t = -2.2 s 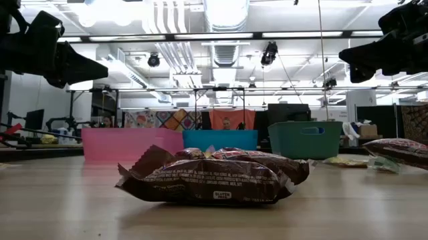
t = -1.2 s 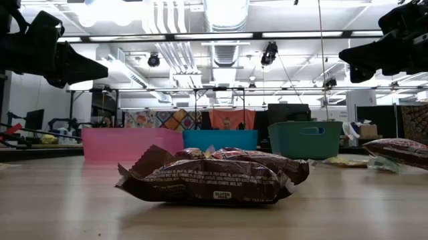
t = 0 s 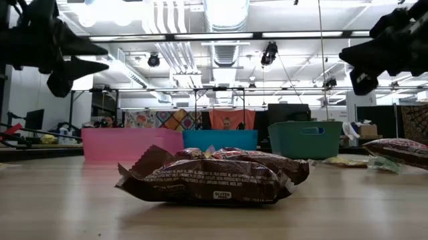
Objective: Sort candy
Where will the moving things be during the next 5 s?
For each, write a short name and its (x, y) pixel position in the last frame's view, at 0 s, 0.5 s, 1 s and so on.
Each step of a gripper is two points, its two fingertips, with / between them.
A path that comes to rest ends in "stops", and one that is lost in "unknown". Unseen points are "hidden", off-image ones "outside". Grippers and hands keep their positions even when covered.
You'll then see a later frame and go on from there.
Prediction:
robot's left gripper: (108, 65)/(107, 53) (108, 62)/(104, 48) (114, 54)/(110, 39) (118, 51)/(114, 36) (119, 36)/(116, 25) (113, 20)/(111, 9) (109, 13)/(106, 4) stops
robot's right gripper: (342, 65)/(341, 67) (340, 48)/(339, 50) (330, 58)/(330, 60) (346, 104)/(346, 106) (366, 120)/(365, 121) (359, 123)/(359, 124) (358, 133)/(357, 134) (385, 143)/(401, 144) (388, 157)/(395, 157) (369, 133)/(369, 133) (264, 47)/(264, 47)

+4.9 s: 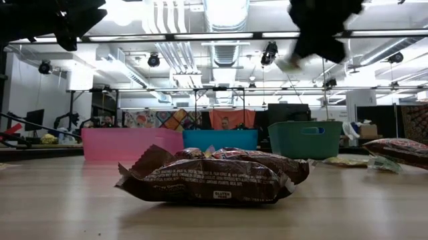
green candy in clear wrapper: (289, 65) (216, 47) (178, 69) (162, 92) hidden hidden hidden hidden hidden hidden hidden
robot's left gripper: (107, 11)/(105, 2) (107, 11)/(105, 2) (108, 19)/(107, 9) (109, 20)/(108, 10) (110, 23)/(109, 12) (124, 26)/(121, 13) (146, 21)/(146, 12) (85, 54)/(86, 46) outside/(0, 93) outside outside
robot's right gripper: (287, 62)/(287, 62) (210, 34)/(210, 34) (175, 76)/(175, 76) (155, 96)/(156, 96) (163, 92)/(170, 93) (218, 64)/(220, 66) (285, 63)/(284, 72) (387, 109)/(387, 116) (375, 104)/(370, 114) (372, 104)/(366, 115) (372, 103)/(366, 114)

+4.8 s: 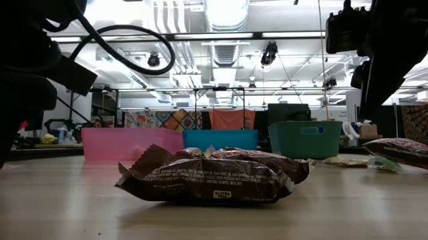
yellow candy packet: (2, 166) hidden (7, 157) (124, 51) (204, 63) (207, 115) hidden hidden hidden hidden hidden
brown candy bag: (403, 153) (403, 153) (403, 153) (403, 153) (403, 153) (403, 153) (403, 153) (403, 153) (403, 153) (403, 153) (391, 141)
robot's left gripper: outside outside (30, 156)/(30, 156) (148, 44)/(148, 44) (210, 58)/(210, 58) (215, 105)/(215, 105) (211, 113)/(215, 113) (214, 98)/(219, 97) (220, 62)/(222, 58) (196, 41)/(197, 34) (187, 40)/(187, 32)
robot's right gripper: (372, 104)/(366, 115) (369, 101)/(363, 113) (369, 101)/(363, 113) (358, 102)/(352, 112) (316, 78)/(315, 85) (309, 67)/(309, 75) (306, 64)/(308, 73) (323, 61)/(326, 74) (402, 105)/(406, 115) (415, 119)/(416, 125) (425, 159)/(419, 157)

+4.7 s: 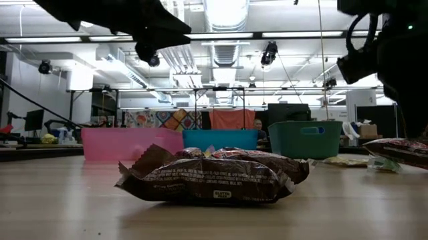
brown candy bag: (403, 153) (384, 133) (366, 113) (347, 93) (310, 99) (300, 120) hidden hidden hidden hidden hidden
robot's left gripper: (189, 40)/(189, 32) (187, 40)/(188, 32) (186, 44)/(186, 35) (192, 40)/(193, 31) (194, 38)/(195, 28) (189, 31)/(188, 19) (188, 36)/(187, 25) (186, 40)/(186, 29) (194, 62)/(194, 53) (211, 92)/(209, 91) (221, 133)/(217, 142)
robot's right gripper: (420, 136)/(418, 138) outside/(426, 163) (425, 139)/(424, 140) (343, 99)/(343, 100) (296, 93)/(296, 93) (301, 128)/(300, 128) (299, 132)/(298, 131) (298, 132)/(296, 129) (297, 105)/(297, 105) (302, 83)/(301, 85) (306, 74)/(305, 77)

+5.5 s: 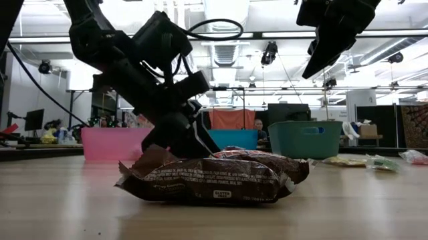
yellow candy packet: hidden hidden hidden (243, 120) (248, 114) (249, 109) (243, 105) (237, 102) (237, 117) hidden hidden
robot's left gripper: (217, 152)/(215, 163) (216, 158)/(215, 165) (214, 160)/(214, 160) (224, 117)/(224, 117) (229, 109)/(229, 109) (232, 104)/(232, 104) (221, 93)/(222, 91) (188, 58)/(188, 56) (178, 58)/(179, 56) (177, 65)/(178, 63) (171, 77)/(171, 75)
robot's right gripper: (307, 74)/(305, 77) (305, 73)/(304, 76) (306, 73)/(304, 76) (292, 59)/(286, 59) (274, 87)/(264, 85) (259, 108)/(257, 107) (252, 89)/(252, 89) (232, 69)/(232, 69) (233, 104)/(233, 104) (234, 105)/(234, 105) (240, 90)/(240, 90)

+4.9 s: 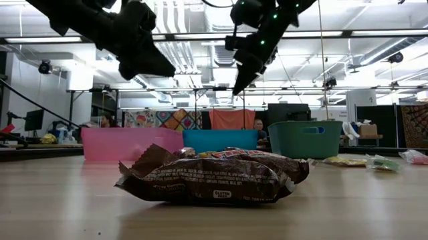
green candy in clear wrapper: (383, 164) (383, 164) (383, 164) (383, 164) (383, 164) (383, 164) (382, 163) (358, 144) (299, 98) (241, 53) (228, 45)
robot's left gripper: (173, 74)/(173, 72) (158, 83)/(159, 79) (93, 78)/(95, 72) (39, 77)/(42, 71) (56, 103)/(58, 98) (118, 93)/(119, 88) (147, 66)/(146, 58) (159, 48)/(156, 42) (188, 60)/(189, 52) (207, 62)/(215, 52) (218, 41)/(225, 27)
robot's right gripper: (236, 93)/(236, 93) (266, 74)/(266, 74) (298, 65)/(298, 65) (332, 88)/(332, 88) (394, 109)/(391, 110) (389, 127)/(363, 128) (397, 165)/(371, 161) (388, 159)/(382, 159) (304, 98)/(303, 98) (235, 49)/(235, 49) (235, 50)/(235, 50)

